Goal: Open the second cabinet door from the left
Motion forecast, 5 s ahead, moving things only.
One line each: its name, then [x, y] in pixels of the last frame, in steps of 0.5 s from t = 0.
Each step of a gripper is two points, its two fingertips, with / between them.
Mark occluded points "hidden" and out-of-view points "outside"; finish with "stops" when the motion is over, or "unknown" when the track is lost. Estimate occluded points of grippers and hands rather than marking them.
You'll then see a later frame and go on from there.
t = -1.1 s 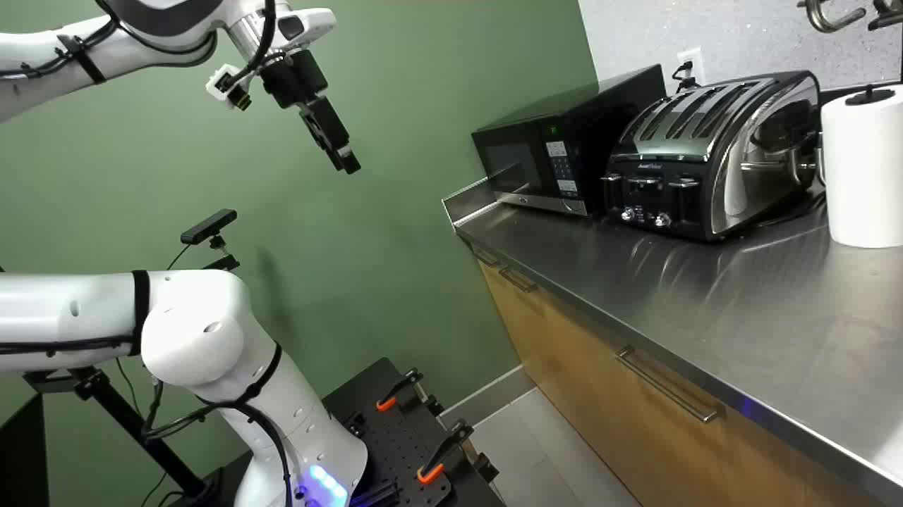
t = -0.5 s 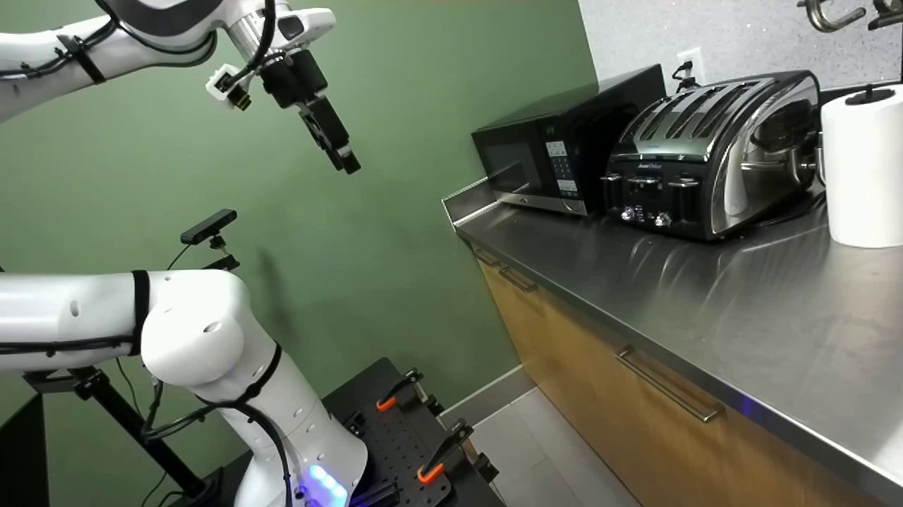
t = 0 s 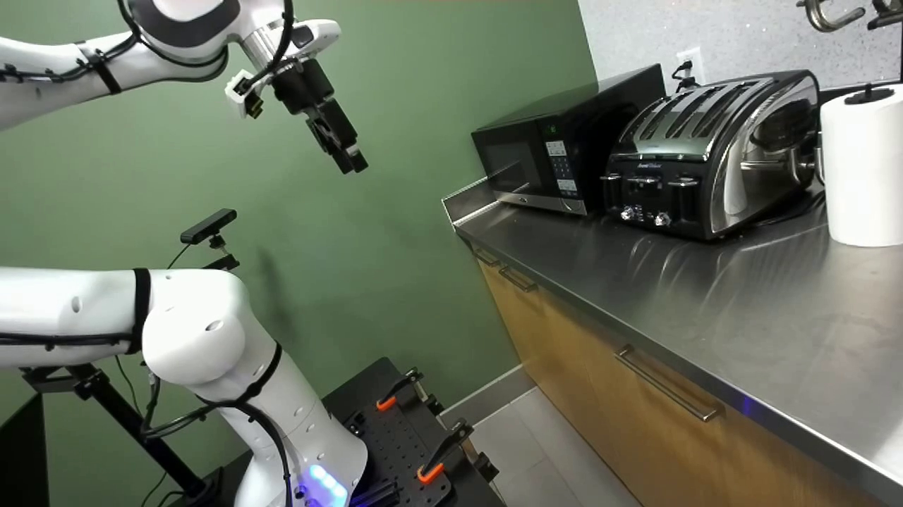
gripper: [363, 168]/[350, 170] [408, 190]/[394, 203] [421, 200]/[406, 214] [434, 206]/[427, 226] [455, 238]/[450, 266] [471, 253]/[465, 284] [481, 246]/[477, 279] [488, 259]/[489, 290] [489, 257]/[492, 288] [494, 269]/[499, 296] [494, 268]/[500, 295]

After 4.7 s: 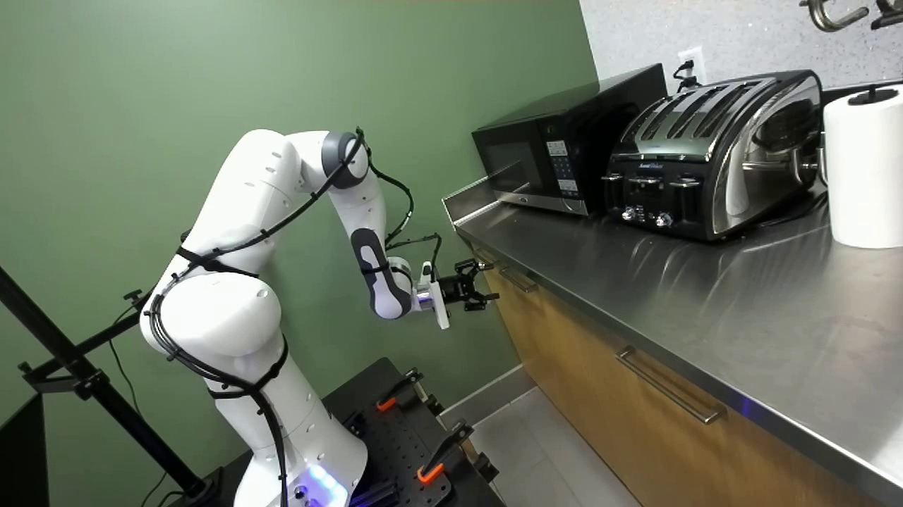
wooden cabinet door with metal handle: [559, 361] [559, 361] [559, 361] [559, 361] [557, 361] [552, 366] [541, 378] [532, 388] stops
gripper: [493, 268]/[498, 295] [498, 267]/[504, 294] [509, 271]/[512, 288] [509, 267]/[512, 281] [510, 270]/[511, 274] [501, 276]/[502, 280] [476, 302]/[476, 306] [470, 321]/[472, 330] [428, 320]/[431, 344] [416, 288]/[421, 312] [436, 255]/[433, 272]

